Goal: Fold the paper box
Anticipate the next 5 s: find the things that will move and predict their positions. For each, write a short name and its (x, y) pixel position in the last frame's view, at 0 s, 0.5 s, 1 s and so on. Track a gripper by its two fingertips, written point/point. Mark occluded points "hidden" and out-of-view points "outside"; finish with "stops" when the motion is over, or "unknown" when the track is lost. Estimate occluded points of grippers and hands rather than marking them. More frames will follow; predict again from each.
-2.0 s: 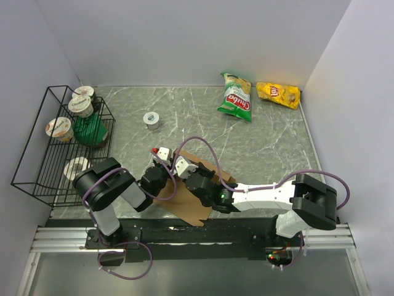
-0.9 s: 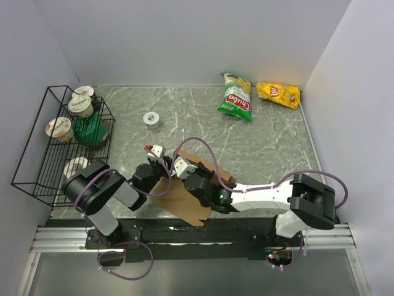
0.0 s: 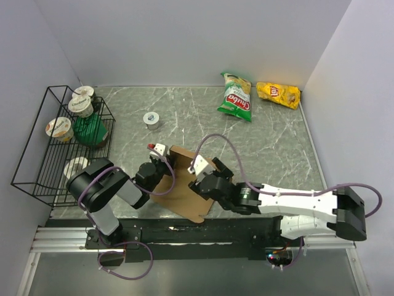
robot's left gripper: (174, 155)/(175, 155) (163, 156)/(164, 156) (165, 158)/(166, 158) stops
robot's right gripper: (202, 182)/(217, 167) (213, 147)/(230, 148) (206, 154)/(220, 156) (208, 155)/(222, 156) (211, 153)/(225, 154) (209, 152)/(223, 152) (209, 152)/(223, 153) (210, 155)/(224, 156) (209, 154)/(223, 155) (215, 151)/(231, 152) (209, 154)/(225, 155)

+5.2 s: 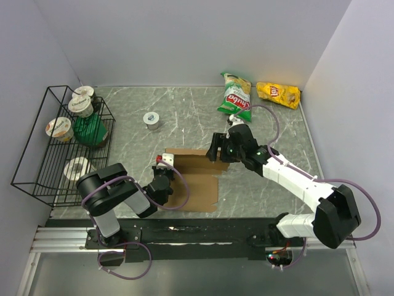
robot's right gripper: (207, 154)/(223, 155) (202, 150)/(216, 152) (200, 151)/(212, 154) (200, 151)/(213, 154) (217, 167)/(231, 169) (215, 171)/(229, 173) (215, 170)/(227, 172) (215, 168)/(223, 169) (217, 168)/(219, 168) (214, 169)/(216, 169) (205, 171)/(216, 171)

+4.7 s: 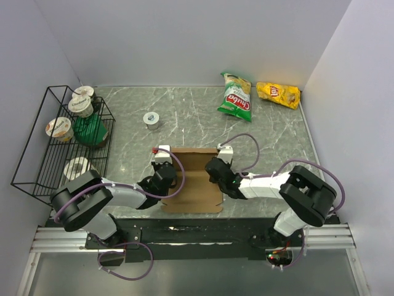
brown cardboard box: (193, 180) (194, 178) (190, 181) (188, 181) (182, 183) (181, 184) (183, 184) (180, 187) stops
robot's left gripper: (169, 160)/(170, 160) (168, 160)/(168, 160) (164, 160)/(165, 160) (163, 161)/(164, 161) (161, 161)/(162, 161) (164, 162)/(165, 162) (162, 159)/(163, 159) (162, 161)/(162, 161) stops
robot's right gripper: (212, 171)/(214, 171) (201, 175)/(218, 173) (230, 150)/(247, 152) (224, 157)/(237, 161) (208, 164)/(221, 167) (211, 168)/(225, 169) (219, 168)/(230, 164) (211, 174)/(221, 168) (213, 173)/(225, 167) (207, 175)/(219, 171) (203, 175)/(214, 169)

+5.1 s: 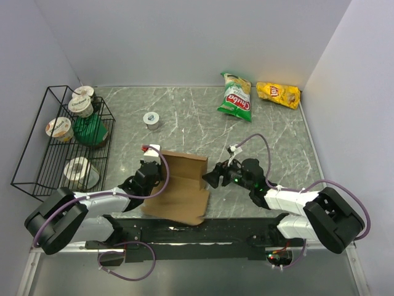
brown cardboard box: (177, 187) (182, 187) (184, 183) (185, 184) (185, 182) (186, 181) (183, 178) (182, 179) (181, 180) (179, 180) (178, 181)
robot's left gripper: (160, 163)/(161, 163) (163, 164)/(163, 164) (160, 162)/(160, 162) (160, 163)/(161, 163) (162, 165)/(163, 165) (158, 167)/(170, 168) (160, 157)/(180, 162) (180, 140)/(199, 146) stops
robot's right gripper: (202, 176)/(212, 170) (201, 174)/(209, 169) (212, 172)/(223, 168) (217, 174)/(218, 174) (213, 172)/(213, 172) (212, 169)/(212, 169) (212, 169)/(212, 169) (211, 169)/(211, 169) (210, 169)/(210, 169) (207, 170)/(208, 170) (205, 171)/(205, 170)

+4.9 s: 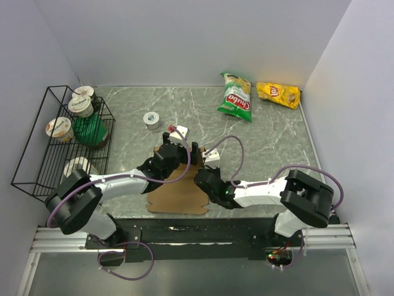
robot's left gripper: (181, 142)/(199, 148) (179, 145)/(197, 152) (178, 150)/(195, 157) stops
robot's right gripper: (206, 170)/(206, 170) (202, 173)/(203, 173) (199, 181)/(207, 180) (208, 177)/(225, 174) (220, 168)/(233, 167) (207, 174)/(218, 168) (201, 177)/(211, 169) (212, 167)/(221, 162) (217, 165)/(225, 163) (206, 175)/(212, 169) (200, 173)/(206, 167)

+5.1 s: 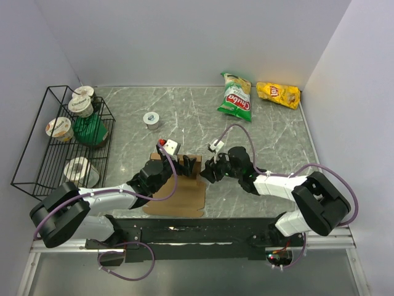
brown cardboard box: (175, 185) (175, 185) (176, 184) (178, 183) (180, 183) (183, 183) (186, 181) (190, 182) (192, 182) (193, 180) (195, 179)
robot's left gripper: (178, 150)/(195, 158) (178, 149)/(195, 157) (177, 149)/(194, 157) (177, 149)/(194, 156) (176, 149)/(193, 157) (176, 149)/(194, 158) (160, 153)/(180, 159) (153, 168)/(172, 172) (160, 168)/(166, 169) (162, 166)/(162, 166) (163, 165)/(164, 166)
robot's right gripper: (200, 173)/(206, 166) (195, 173)/(200, 167) (193, 170)/(200, 163) (193, 163)/(198, 160) (196, 158)/(197, 157) (197, 157)/(197, 157) (201, 157)/(202, 157) (207, 158)/(207, 158) (207, 159)/(208, 158) (208, 155)/(208, 155) (210, 154)/(211, 153)

